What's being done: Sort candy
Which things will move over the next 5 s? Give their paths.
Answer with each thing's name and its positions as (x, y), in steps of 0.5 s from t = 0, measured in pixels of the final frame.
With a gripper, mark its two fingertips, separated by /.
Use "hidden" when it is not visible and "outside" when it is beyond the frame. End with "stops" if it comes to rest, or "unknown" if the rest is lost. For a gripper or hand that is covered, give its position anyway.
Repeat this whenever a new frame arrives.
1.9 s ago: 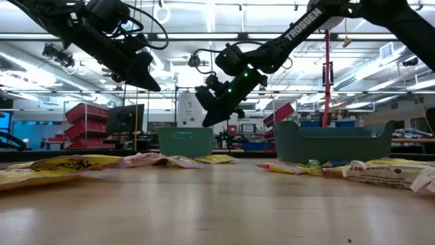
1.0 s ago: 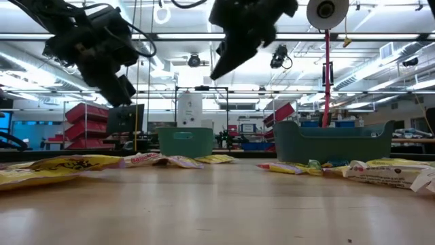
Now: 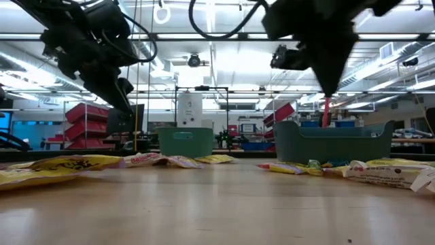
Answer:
small blue candy: (335, 164) (335, 164) (335, 164) (335, 164) (334, 164) (332, 164) (330, 164) (328, 164) (323, 164) (291, 140) (224, 87)
yellow and pink candy packet: (282, 168) (282, 168) (282, 168) (282, 168) (282, 168) (282, 168) (282, 168) (282, 168) (279, 169) (271, 169) (271, 169)
robot's left gripper: (130, 113)/(127, 111) (145, 104)/(143, 103) (146, 104)/(143, 103) (145, 104)/(143, 103) (145, 104)/(143, 103) (146, 104)/(143, 103) (146, 104)/(143, 103) (146, 104)/(143, 103) (146, 104)/(144, 102) (146, 104)/(144, 102) (151, 98)/(149, 96)
robot's right gripper: (335, 93)/(335, 93) (365, 131)/(365, 131) (347, 157)/(347, 157) (337, 160)/(336, 159) (342, 166)/(342, 166) (334, 152)/(333, 152) (330, 168)/(317, 161) (329, 173)/(313, 166) (327, 174)/(323, 173) (300, 141)/(299, 140) (230, 92)/(230, 91)

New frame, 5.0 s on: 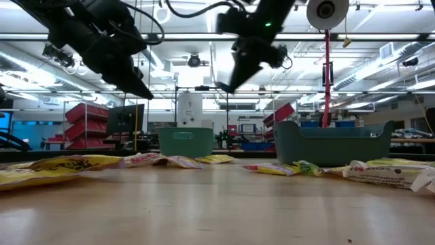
small blue candy: (224, 87) (210, 93) (202, 103) (199, 118) hidden hidden hidden hidden hidden hidden hidden
robot's left gripper: (151, 98)/(149, 96) (147, 92)/(146, 91) (150, 85)/(150, 85) (153, 81)/(153, 80) (153, 81)/(153, 80) (151, 84)/(151, 83) (152, 83)/(151, 82) (153, 83)/(153, 82) (154, 92)/(154, 91) (153, 95)/(153, 93) (152, 96)/(152, 94)
robot's right gripper: (230, 92)/(230, 91) (201, 71)/(201, 71) (205, 111)/(205, 111) (201, 122)/(201, 122) (200, 125)/(203, 126) (217, 72)/(217, 73) (292, 59)/(289, 63) (315, 72)/(307, 75) (301, 97)/(297, 102) (305, 117)/(300, 119) (303, 168)/(300, 164)

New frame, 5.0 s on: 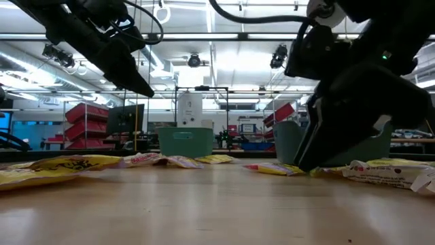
small green and yellow candy: (311, 169) (314, 168) (314, 168) (312, 168) (313, 169) (314, 169) (311, 157) (267, 121) (212, 80) (172, 50) (193, 63)
robot's left gripper: (152, 96)/(152, 94) (152, 95)/(152, 94) (153, 95)/(153, 94) (153, 95)/(152, 94) (152, 95)/(152, 94) (152, 95)/(152, 94) (152, 95)/(152, 94) (153, 95)/(152, 93) (154, 93)/(154, 91) (143, 98)/(143, 97) (142, 98)/(141, 97)
robot's right gripper: (303, 168)/(300, 164) (309, 154)/(301, 147) (311, 156)/(308, 151) (316, 172)/(310, 162) (314, 181)/(308, 170) (316, 181)/(312, 175) (311, 159)/(308, 155) (272, 122)/(272, 121) (195, 73)/(197, 76) (166, 42)/(168, 46) (189, 59)/(191, 61)

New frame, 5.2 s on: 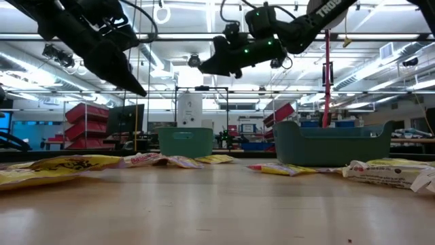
small green and yellow candy: (201, 68) (206, 75) (204, 66) (200, 79) (190, 104) hidden hidden hidden hidden hidden hidden
robot's left gripper: (145, 95)/(144, 94) (154, 85)/(154, 85) stops
robot's right gripper: (199, 68)/(202, 70) (205, 75)/(208, 77) (205, 65)/(208, 66) (196, 80)/(200, 81) (190, 111)/(193, 112) (196, 128)/(200, 128) (197, 132)/(201, 133) (196, 132)/(199, 132) (189, 125)/(195, 126) (199, 74)/(201, 79) (288, 85)/(283, 94)

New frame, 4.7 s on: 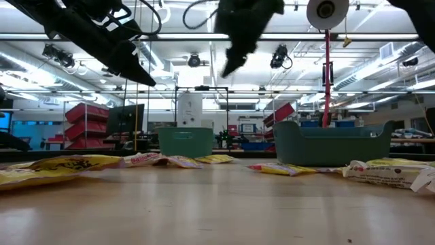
small yellow candy: hidden hidden hidden hidden hidden hidden (429, 153) (358, 118) (259, 75) (234, 92) (209, 108)
robot's right gripper: (226, 69)/(224, 76) (323, 80)/(319, 92) (409, 67)/(419, 79) outside outside outside outside (386, 117)/(389, 118) (246, 69)/(247, 70) (208, 89)/(209, 90) (194, 107)/(196, 108)

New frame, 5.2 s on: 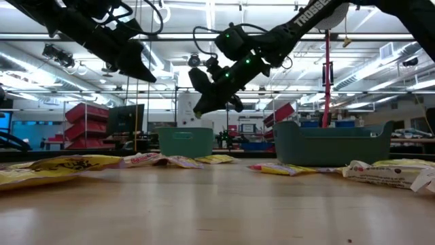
robot's left gripper: (152, 80)/(155, 81) (153, 79)/(155, 80) (151, 88)/(152, 87) (148, 87)/(146, 84) (137, 96)/(135, 93) (111, 97)/(105, 91) (99, 93)/(91, 87) (128, 84)/(123, 82) (151, 75)/(146, 77) (152, 83)/(147, 85) (143, 77)/(138, 80)
robot's right gripper: (196, 111)/(198, 112) (198, 113)/(204, 116) (196, 70)/(199, 73) (274, 24)/(272, 33) (296, 25)/(291, 36) (247, 71)/(244, 74) (212, 80)/(210, 80) (213, 88)/(213, 88) (210, 95)/(210, 94) (197, 92)/(198, 92) (193, 87)/(196, 88)

